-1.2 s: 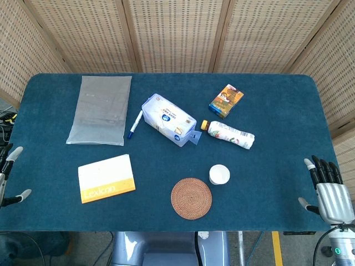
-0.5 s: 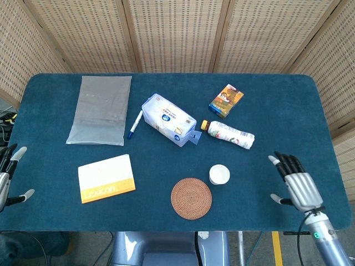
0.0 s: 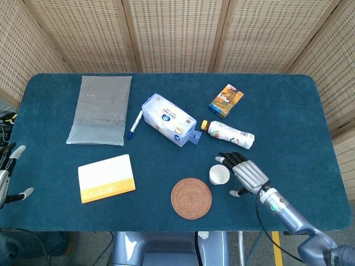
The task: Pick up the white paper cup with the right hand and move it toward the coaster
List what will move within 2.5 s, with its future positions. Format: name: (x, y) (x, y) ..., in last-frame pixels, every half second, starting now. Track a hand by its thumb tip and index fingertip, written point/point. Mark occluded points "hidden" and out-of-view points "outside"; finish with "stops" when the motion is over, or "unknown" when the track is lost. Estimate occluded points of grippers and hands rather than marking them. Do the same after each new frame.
white paper cup: (219, 175) (219, 175) (211, 184) (192, 196) (188, 197) (189, 195)
right robot hand: (231, 192)/(216, 158) (221, 188)/(209, 167) (212, 192)/(202, 175) (194, 204)/(183, 188) (193, 209)/(175, 188) (203, 204)/(179, 175)

